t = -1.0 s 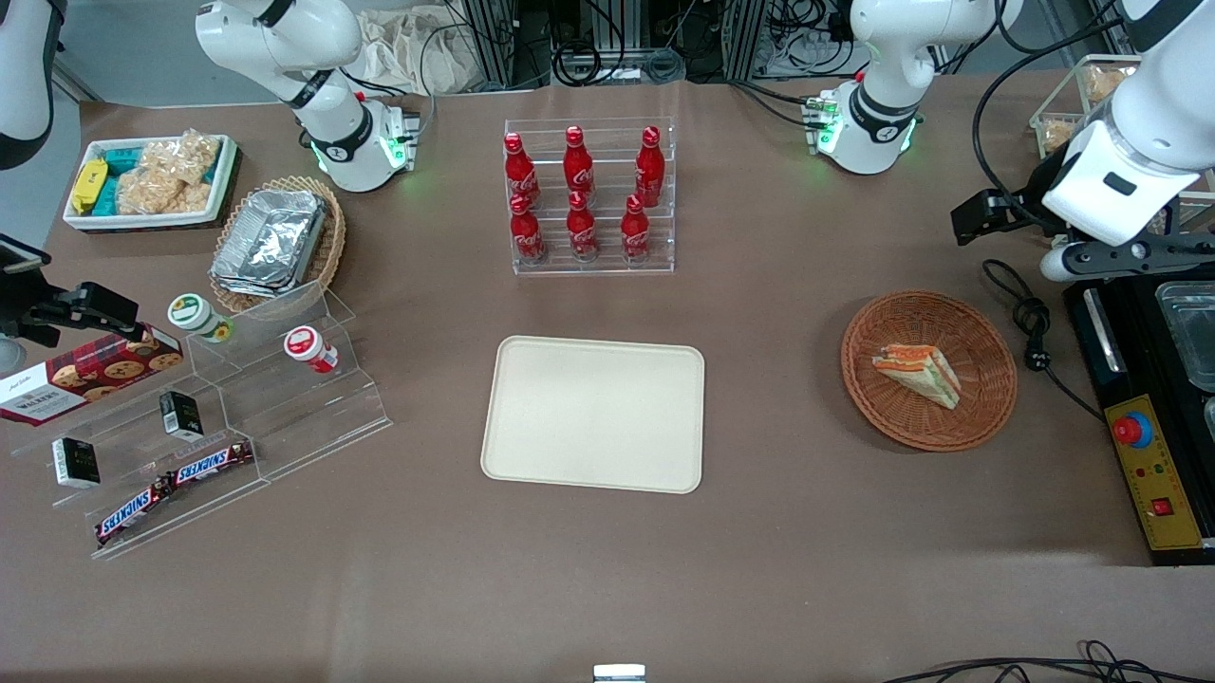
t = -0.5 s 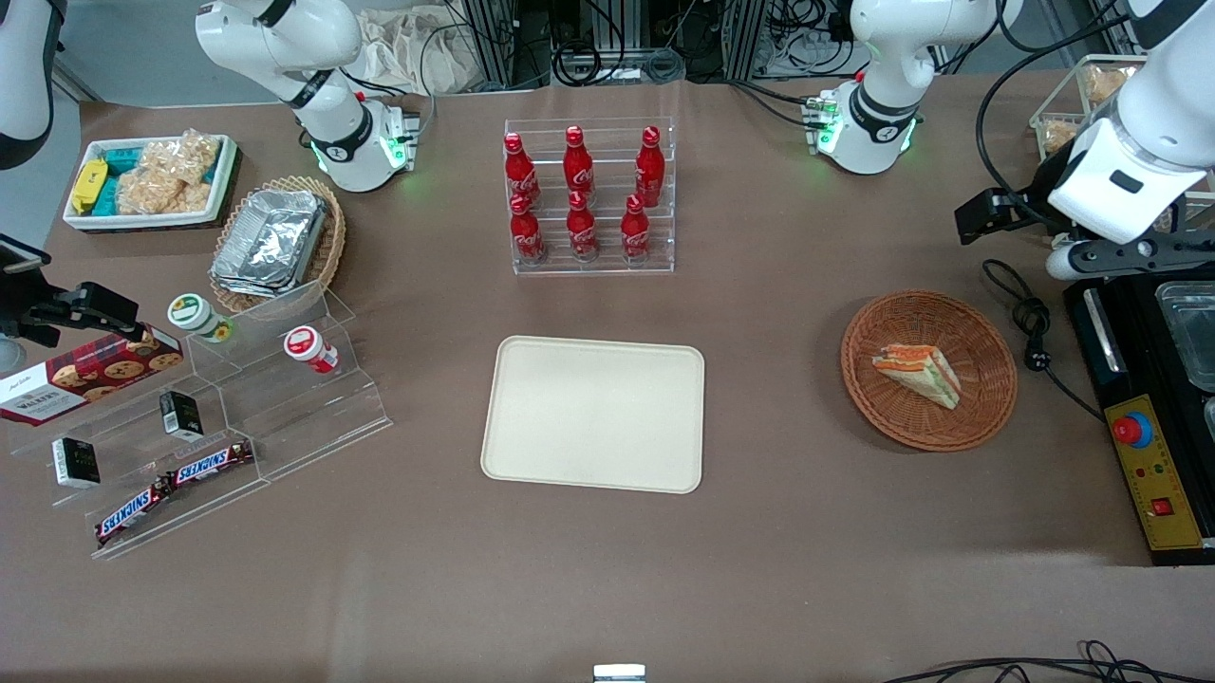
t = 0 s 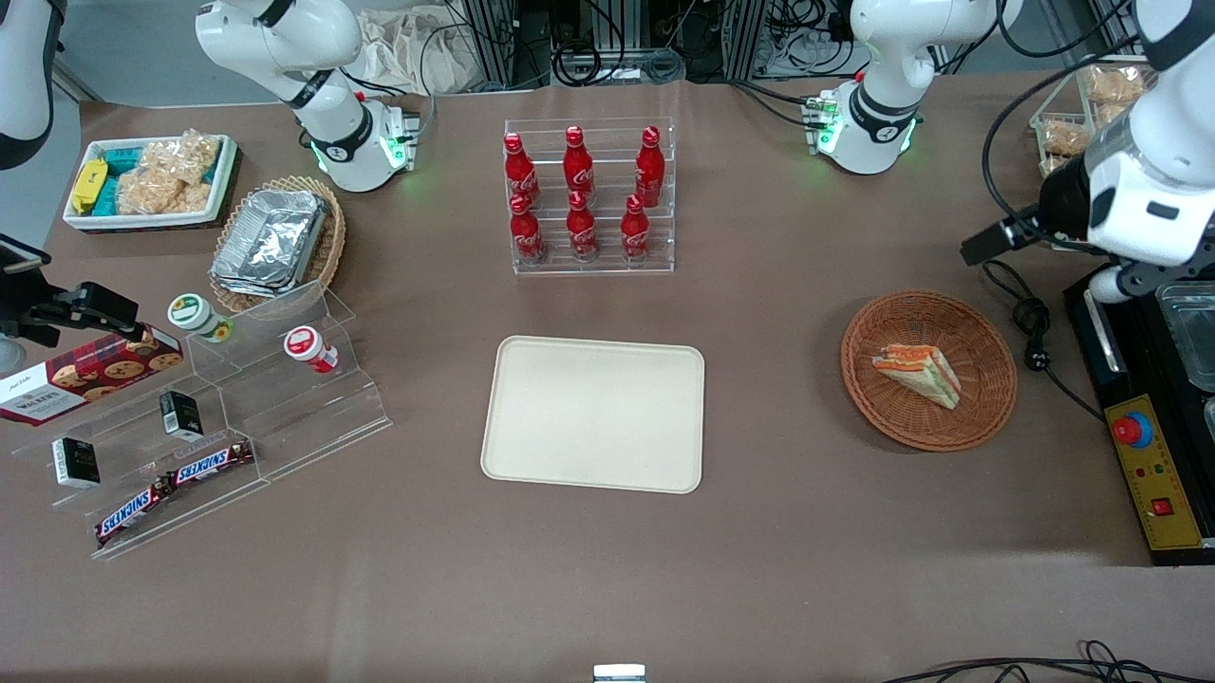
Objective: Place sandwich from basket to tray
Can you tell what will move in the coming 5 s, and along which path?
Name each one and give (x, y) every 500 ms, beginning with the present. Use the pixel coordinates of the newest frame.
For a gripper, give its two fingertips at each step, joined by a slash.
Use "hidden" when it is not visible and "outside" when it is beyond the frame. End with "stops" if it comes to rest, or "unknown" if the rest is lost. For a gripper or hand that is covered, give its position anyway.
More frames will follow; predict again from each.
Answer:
wrapped triangular sandwich: (919, 372) (919, 372) (919, 372) (919, 372) (919, 372) (919, 372) (919, 372) (937, 363) (918, 349) (835, 350) (741, 363)
gripper: (973, 271)/(1038, 241) (951, 327)/(994, 283) (933, 358)/(963, 315) (928, 372)/(954, 329) (919, 385)/(943, 342) (913, 393)/(934, 351) (919, 387)/(930, 365) (938, 380)/(946, 364) (934, 351)/(942, 342) (823, 336)/(835, 330) (722, 348)/(735, 347)

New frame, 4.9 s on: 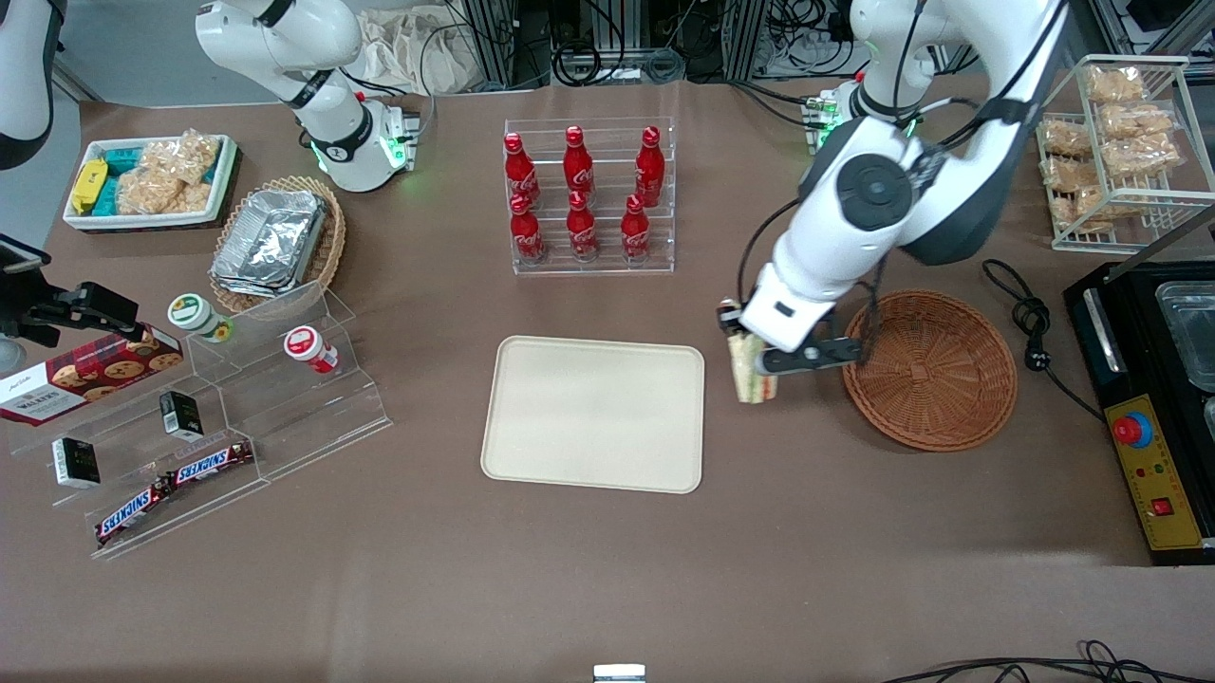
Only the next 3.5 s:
wrapped triangular sandwich: (752, 359) (699, 380) (682, 400) (678, 413) stops
gripper: (742, 345)/(755, 343) (688, 364)/(700, 365) (674, 385)/(685, 386) (673, 405)/(684, 406) (655, 406)/(691, 410) (688, 423)/(746, 418) (783, 372)/(849, 363) (896, 314)/(968, 303)

